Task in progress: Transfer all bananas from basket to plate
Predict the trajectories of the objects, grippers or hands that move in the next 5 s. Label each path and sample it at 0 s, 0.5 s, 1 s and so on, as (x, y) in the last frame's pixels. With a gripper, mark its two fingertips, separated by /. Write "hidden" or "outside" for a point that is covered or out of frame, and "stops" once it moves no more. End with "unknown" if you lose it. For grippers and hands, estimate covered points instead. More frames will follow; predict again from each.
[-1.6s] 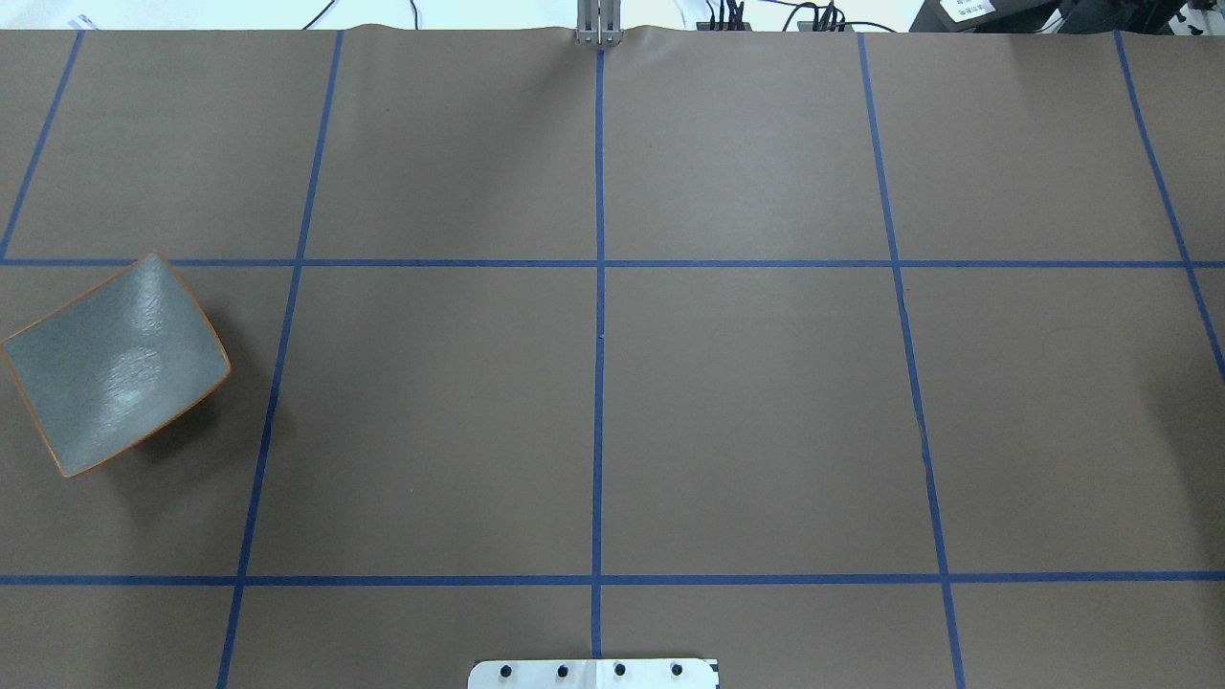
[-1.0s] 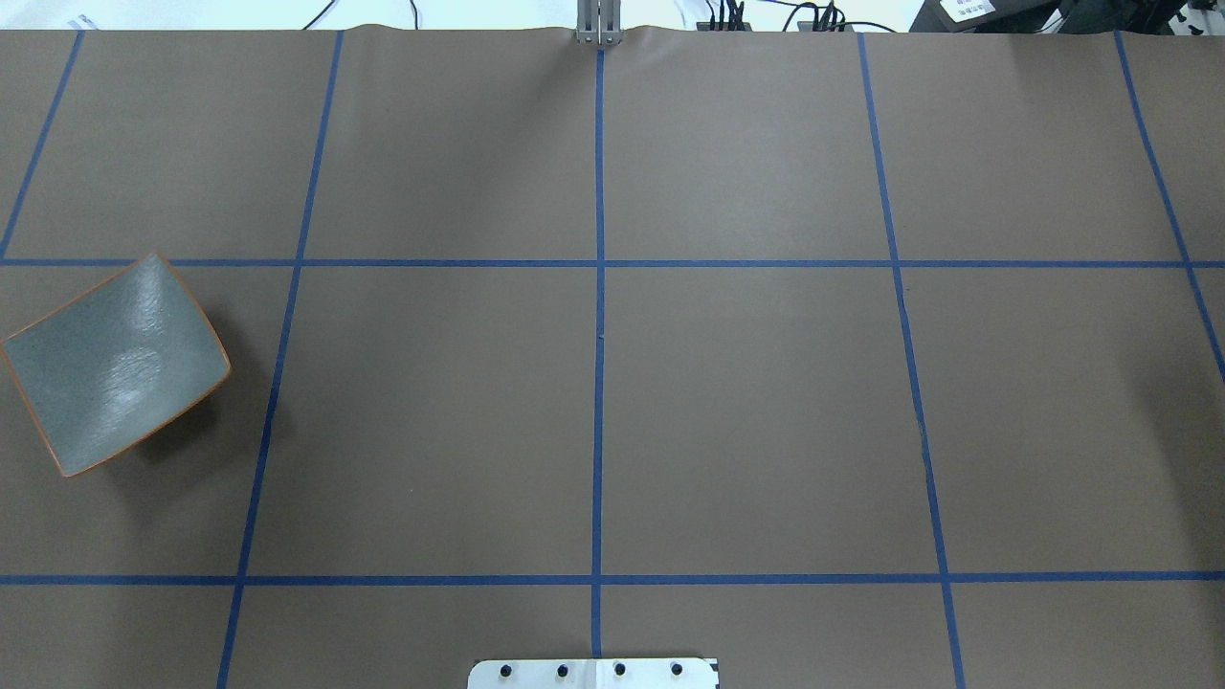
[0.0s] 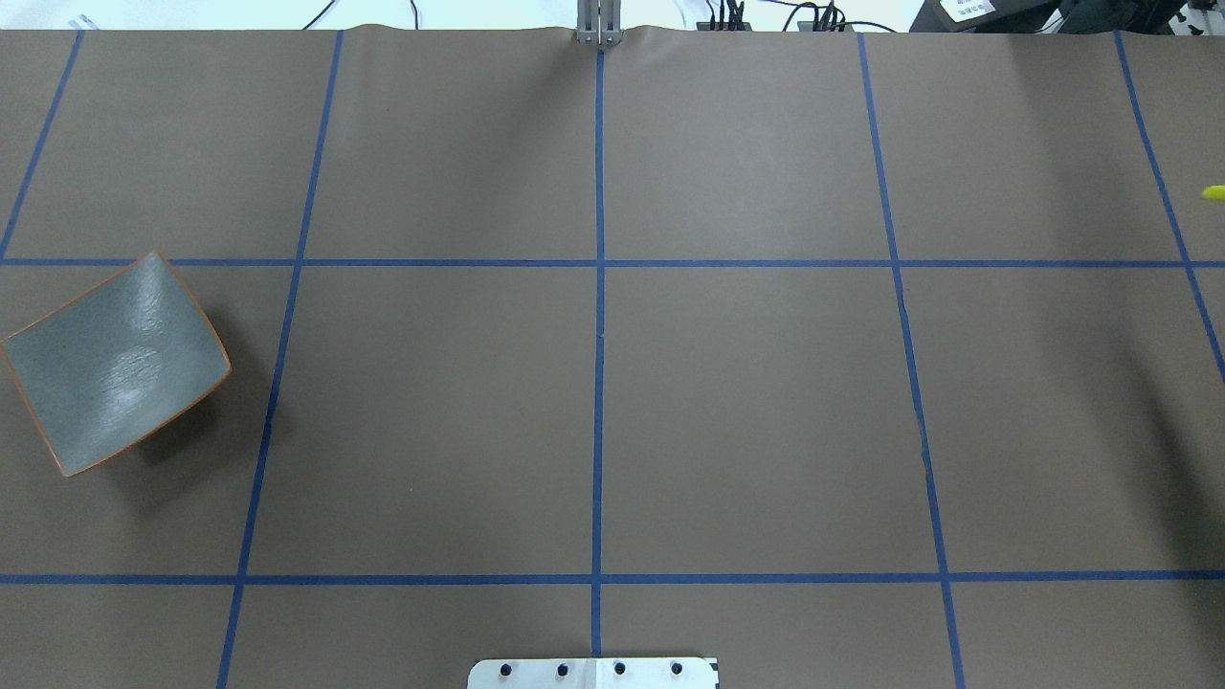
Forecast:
slender yellow banana: (1217, 193) (1037, 216) (860, 241) (683, 266) (640, 253) (599, 239) (566, 231) (556, 236) (547, 242) (540, 250) (536, 256)
robot's left gripper: outside (150, 150)/(233, 143) (320, 177)/(397, 176) (425, 241)/(498, 236) (461, 265)/(534, 262) (458, 273)/(532, 271) (445, 285)/(517, 285) (460, 290)/(529, 293) (473, 297)/(536, 302) (490, 317)/(549, 324) (502, 328)/(553, 335)
robot's right gripper: outside (1042, 221)/(1075, 229) (804, 251)/(837, 261) (676, 268)/(710, 279) (603, 273)/(637, 285) (564, 252)/(598, 266) (571, 245)/(601, 258) (554, 252)/(582, 264) (542, 259)/(569, 270) (538, 269)/(563, 280) (537, 272)/(562, 282)

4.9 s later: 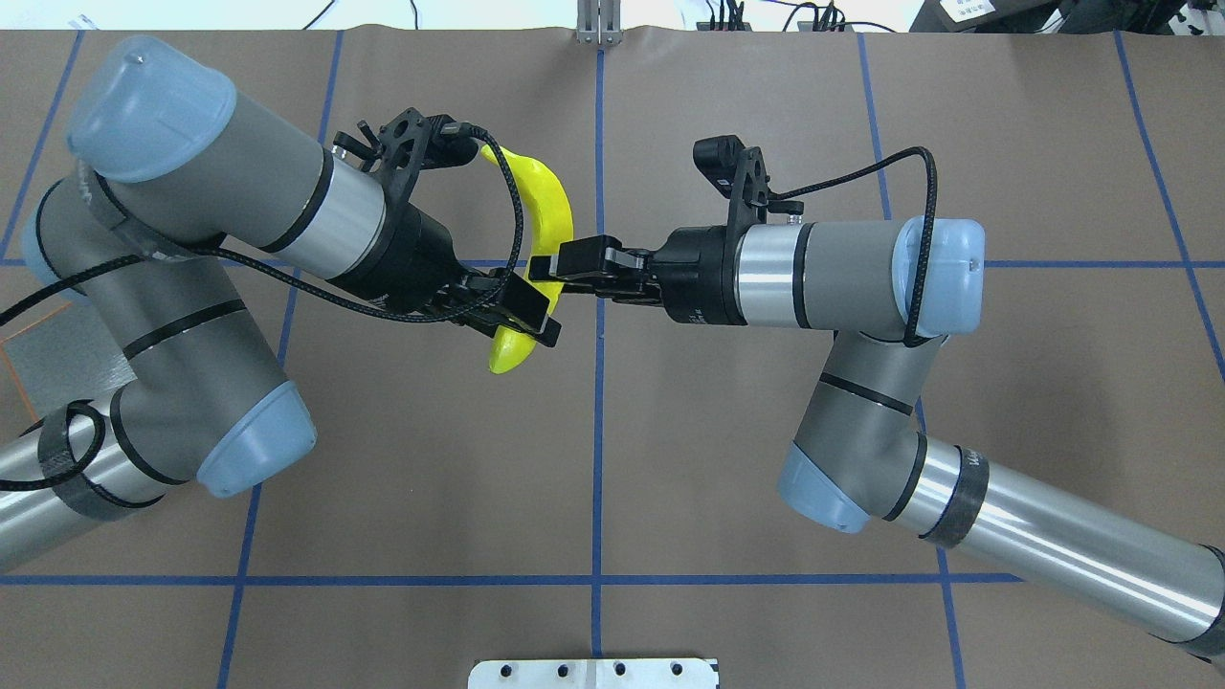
slender yellow banana: (536, 255) (538, 262) (534, 263) (511, 270) (336, 286) (180, 300) (112, 312) (118, 319) (116, 323) (126, 344) (130, 352)
robot's left gripper: (500, 327)/(553, 334) (514, 331)/(549, 336) (517, 332)/(545, 335) (494, 339)/(523, 342) (319, 350)/(347, 346) (172, 361)/(204, 355) (93, 369)/(129, 367) (100, 370)/(135, 369) (94, 374)/(128, 374) (76, 370)/(145, 369) (95, 365)/(176, 363)
robot's right gripper: (537, 272)/(562, 282) (539, 280)/(563, 289) (535, 280)/(569, 294) (582, 270)/(626, 292) (718, 268)/(753, 290) (768, 257)/(803, 281) (787, 258)/(823, 283) (788, 259)/(823, 284) (784, 255)/(819, 280) (784, 253)/(819, 279) (798, 252)/(832, 279)

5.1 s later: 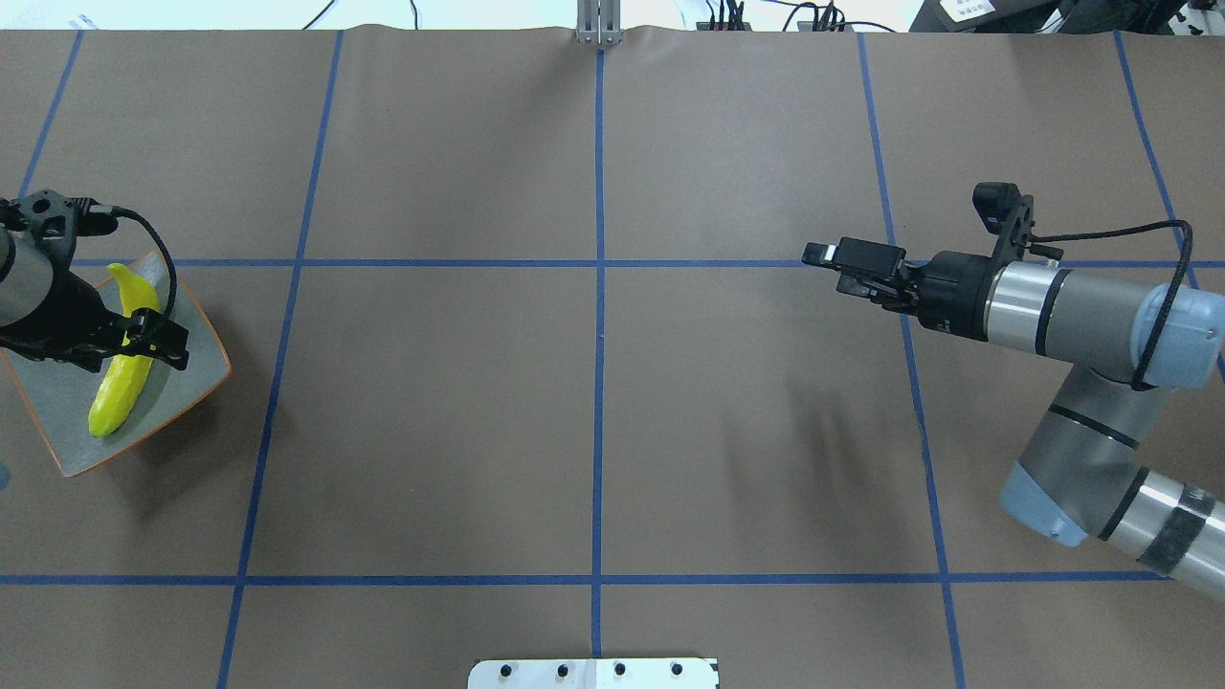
robot's left gripper: (100, 363)/(181, 362) (140, 345)/(219, 342) (156, 338)/(235, 335) (183, 341)/(260, 335) (195, 340)/(272, 332) stops
robot's right gripper: (807, 253)/(841, 280) (967, 241)/(1004, 265) (1204, 243)/outside outside outside outside outside outside outside outside outside

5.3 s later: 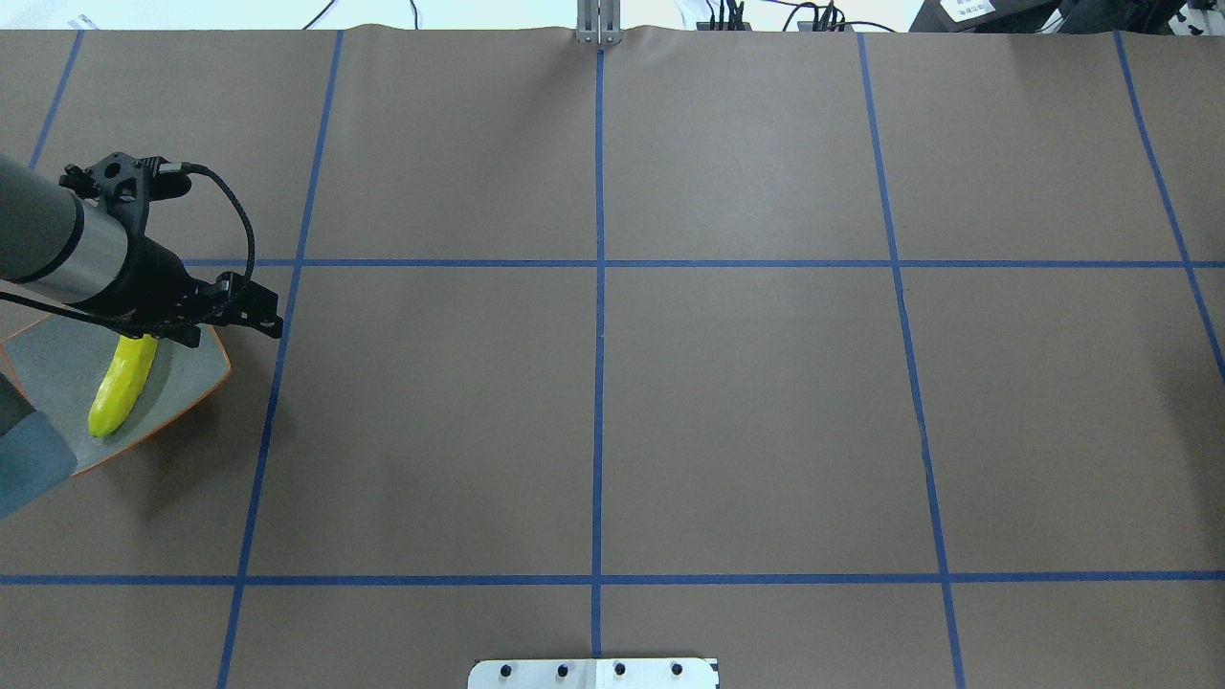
yellow banana with dark tip: hidden hidden hidden hidden (1198, 111) (993, 146) (881, 176) (803, 192) (715, 201) (653, 219) (613, 241)
robot's left gripper: (201, 337)/(277, 330) (202, 337)/(277, 329) (209, 333)/(285, 325) (223, 325)/(298, 317) (289, 290)/(363, 274) (358, 252)/(432, 227) (375, 247)/(446, 218) (385, 245)/(456, 210) (426, 241)/(494, 194) (466, 235)/(528, 176) (515, 229)/(570, 163)
robot's right gripper: outside outside outside outside outside (996, 166)/(1022, 189) (859, 215)/(884, 238) (814, 225)/(839, 248) (700, 229)/(721, 260) (652, 244)/(669, 280) (608, 274)/(624, 313)

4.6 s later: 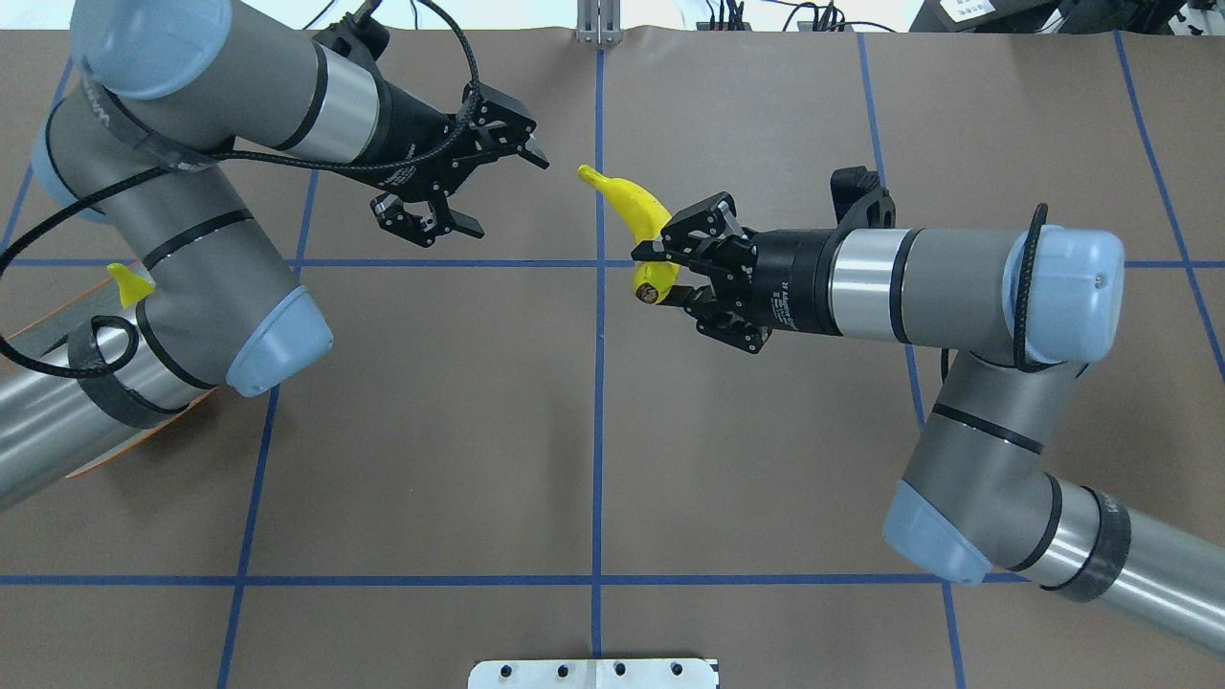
yellow banana with dark tip: (643, 226) (601, 247) (589, 250) (582, 256) (582, 256) (518, 268) (395, 277) (231, 291) (106, 309) (53, 322) (51, 324)
robot's left gripper: (479, 228)/(538, 167) (529, 233)/(583, 167) (550, 271)/(606, 208) (570, 268)/(606, 227) (578, 263)/(602, 236) (549, 271)/(574, 247) (408, 268)/(433, 250) (236, 281)/(262, 274) (96, 298)/(125, 298) (29, 325)/(61, 327) (55, 312)/(88, 314)
robot's right gripper: (641, 253)/(657, 290) (596, 278)/(612, 317) (577, 273)/(592, 312) (571, 278)/(586, 317) (566, 272)/(586, 322) (616, 258)/(644, 342) (739, 261)/(769, 333) (802, 262)/(838, 319) (815, 264)/(853, 317) stops

